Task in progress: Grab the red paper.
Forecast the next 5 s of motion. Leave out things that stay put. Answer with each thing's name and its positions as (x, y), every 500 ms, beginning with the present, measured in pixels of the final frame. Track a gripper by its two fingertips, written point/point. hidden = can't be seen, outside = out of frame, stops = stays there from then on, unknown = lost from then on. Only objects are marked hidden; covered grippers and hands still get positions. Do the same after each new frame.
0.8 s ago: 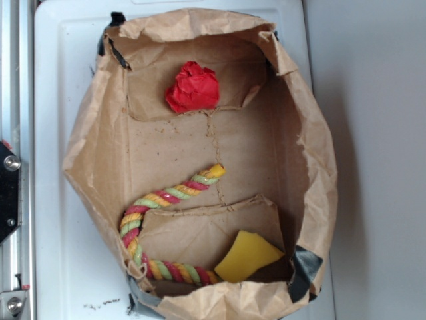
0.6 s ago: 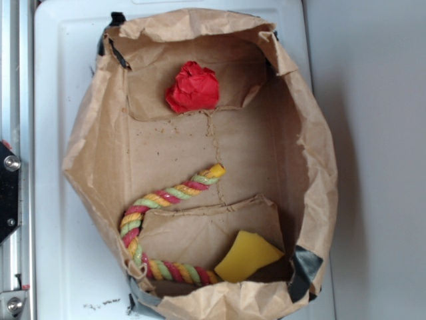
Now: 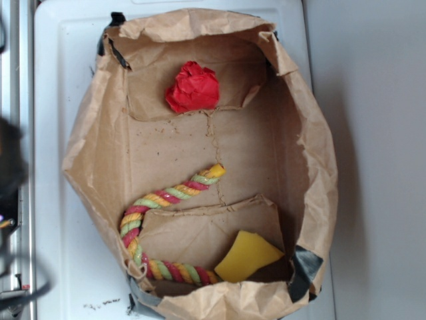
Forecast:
red crumpled paper: (193, 88) (193, 88) (193, 88) (193, 88) (193, 88) (193, 88) (193, 88) (193, 88) (195, 87) (196, 87) (156, 90)
black robot gripper: outside outside (158, 184)/(109, 98) (197, 165)/(153, 86) (214, 148)/(174, 81) (217, 129)/(179, 65) (221, 127)/(185, 65) (224, 122)/(192, 66) (220, 110)/(199, 71) (217, 100)/(204, 75) (182, 104)/(166, 73)

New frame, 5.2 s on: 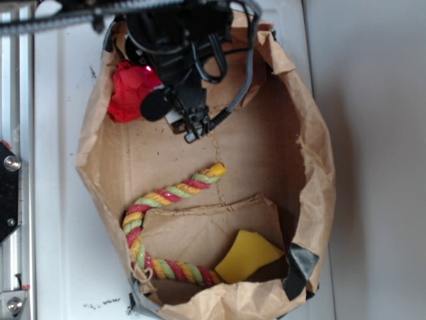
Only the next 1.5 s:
red crumpled paper: (136, 91) (148, 84) (175, 116) (196, 141)
black robot gripper: (165, 107)/(148, 72) (179, 99)/(161, 61) (209, 134)/(189, 92) (233, 162)/(212, 117)

